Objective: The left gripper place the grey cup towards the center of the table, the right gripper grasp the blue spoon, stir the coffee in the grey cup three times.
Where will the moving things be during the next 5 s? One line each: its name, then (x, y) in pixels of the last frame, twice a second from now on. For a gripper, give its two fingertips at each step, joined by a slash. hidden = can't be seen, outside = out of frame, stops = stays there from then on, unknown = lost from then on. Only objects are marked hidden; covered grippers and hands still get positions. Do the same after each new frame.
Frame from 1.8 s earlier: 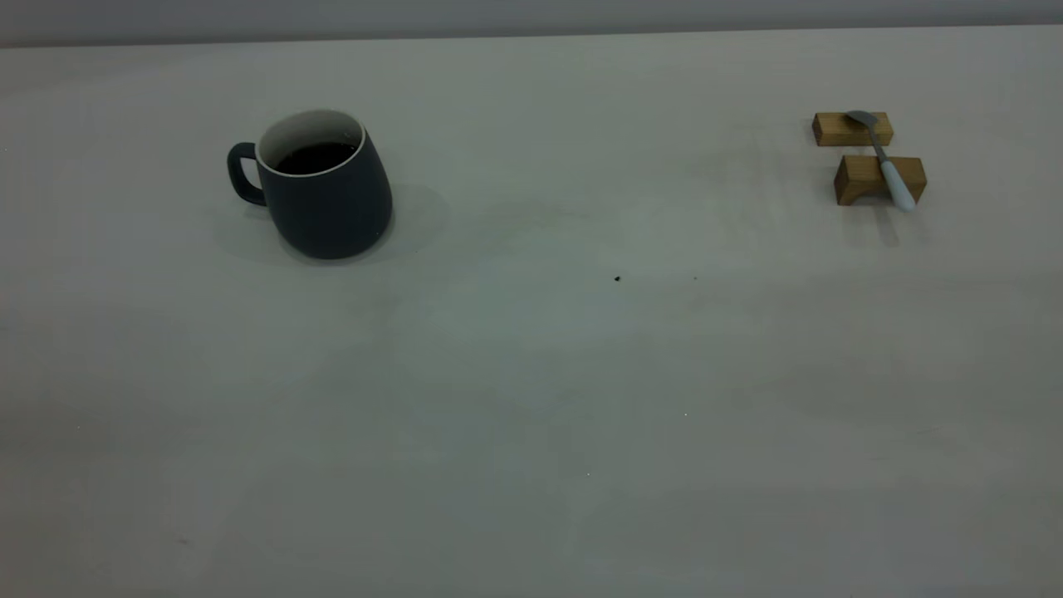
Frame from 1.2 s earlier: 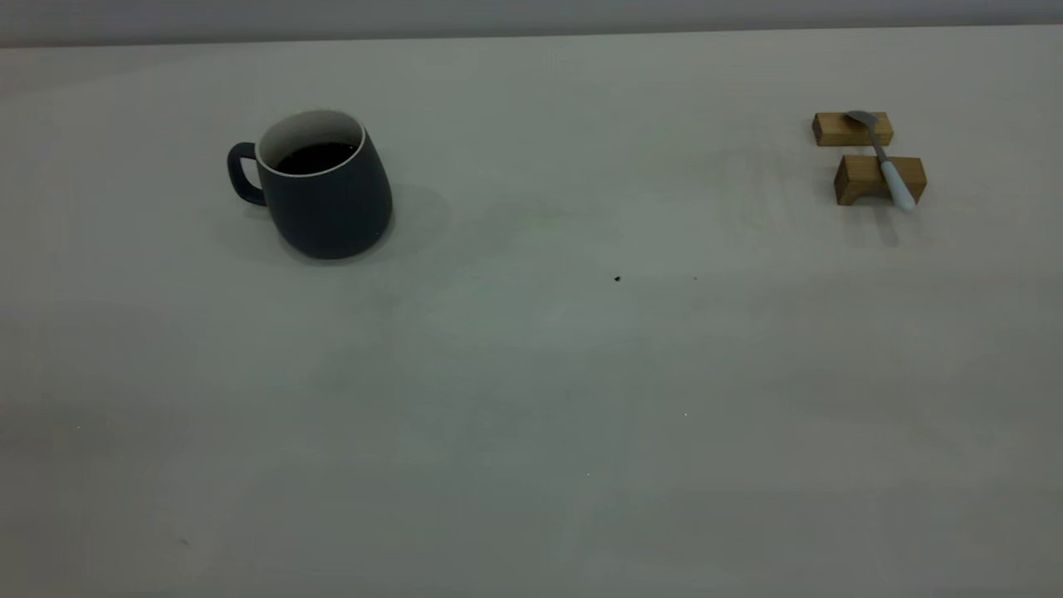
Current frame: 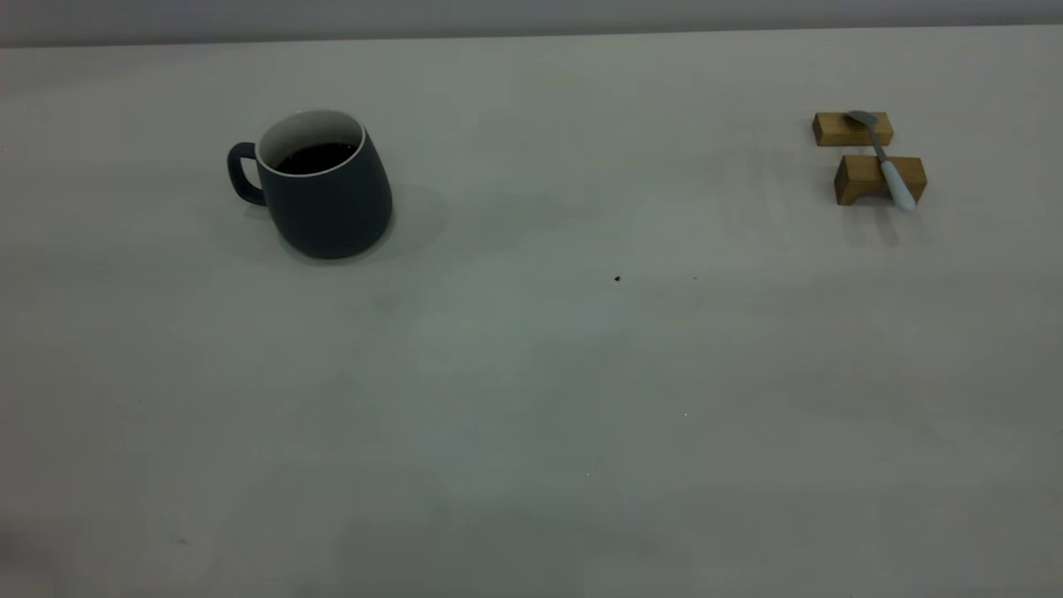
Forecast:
dark grey cup: (321, 184) (321, 184) (321, 184) (321, 184) (321, 184) (383, 187) (493, 192) (563, 201) (577, 203) stops
robot's left gripper: outside outside (162, 61)/(171, 115) (224, 110)/(209, 165) (267, 135)/(251, 181) (302, 147)/(296, 167) (446, 148)/(440, 169) (519, 161)/(513, 181) (531, 152)/(524, 179) (534, 75)/(521, 146) outside

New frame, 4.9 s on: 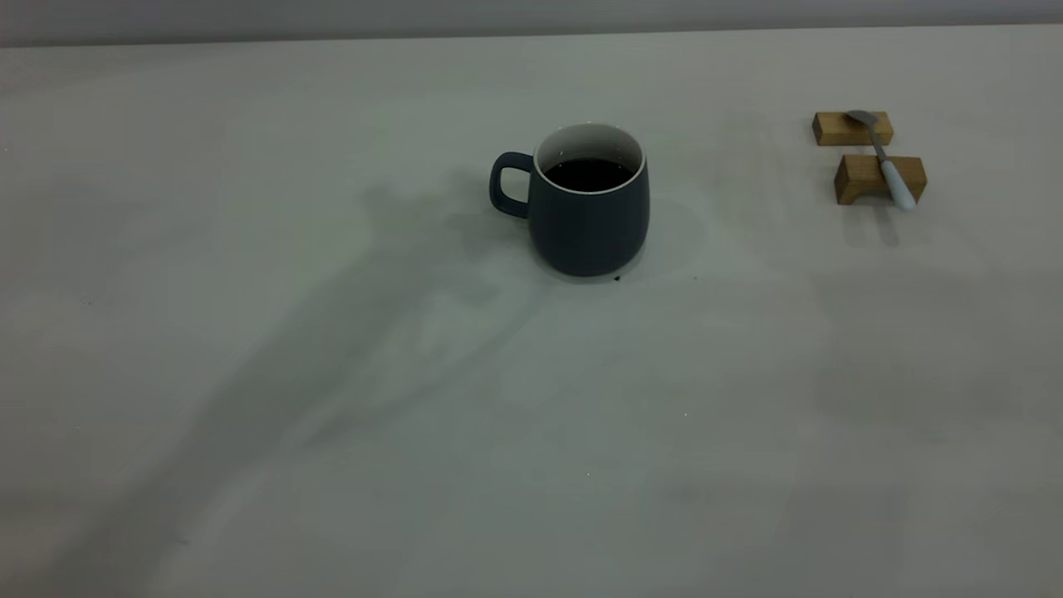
robot's right gripper: outside outside outside outside outside outside outside outside outside outside (903, 203)/(983, 194)

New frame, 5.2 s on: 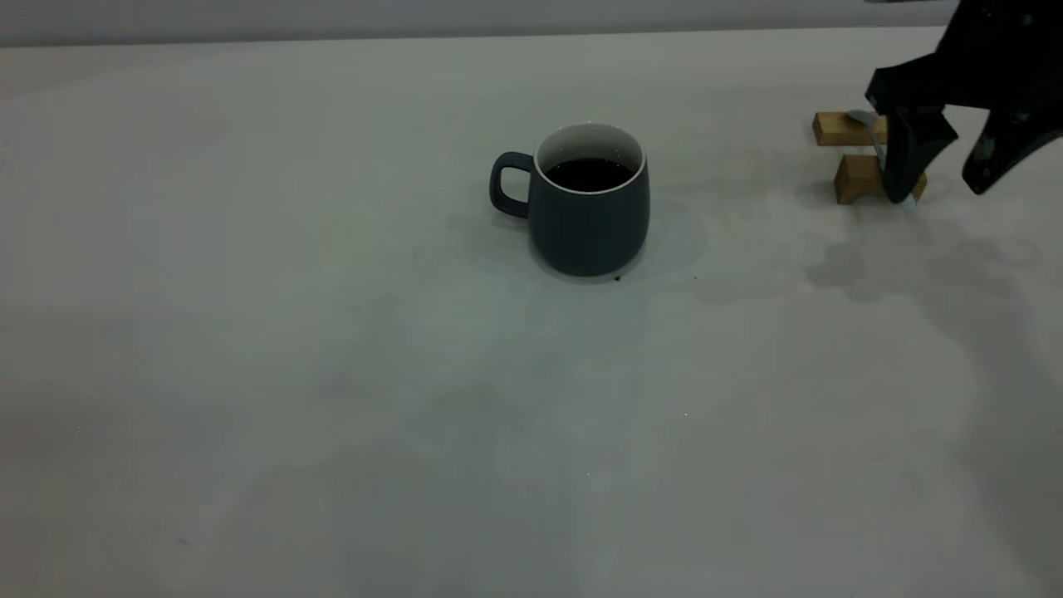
blue-handled spoon: (885, 161) (885, 161) (891, 148) (912, 103) hidden hidden (538, 30) (551, 64) (564, 104) (576, 132) (578, 141)
robot's right gripper: (893, 192)/(970, 182) (867, 201)/(935, 188) (889, 213)/(934, 204) (899, 105)/(915, 104) outside outside outside outside/(485, 9) (525, 43)/(527, 54) (523, 63)/(525, 75) (554, 102)/(555, 110)

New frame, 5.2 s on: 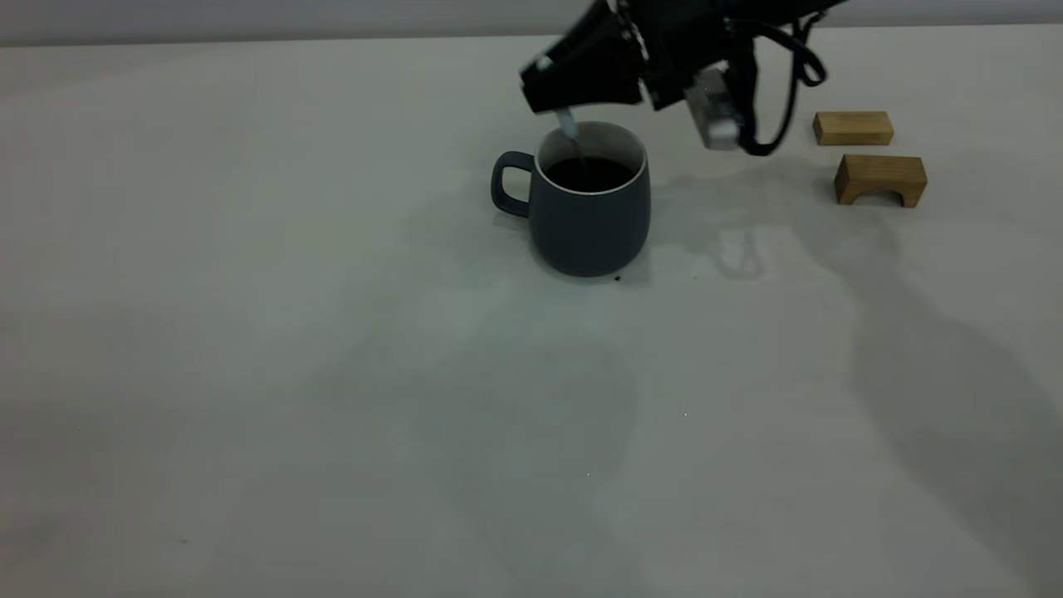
blue-handled spoon: (575, 141) (578, 139) (581, 136) (577, 136) (550, 145) (573, 142) (561, 173) stops
robot's right gripper: (533, 82)/(534, 91) (554, 84)/(556, 95) (513, 84)/(514, 94) (567, 82)/(569, 93) (510, 86)/(511, 95) (533, 77)/(534, 89) (551, 102)/(562, 139) outside/(641, 69) outside outside outside

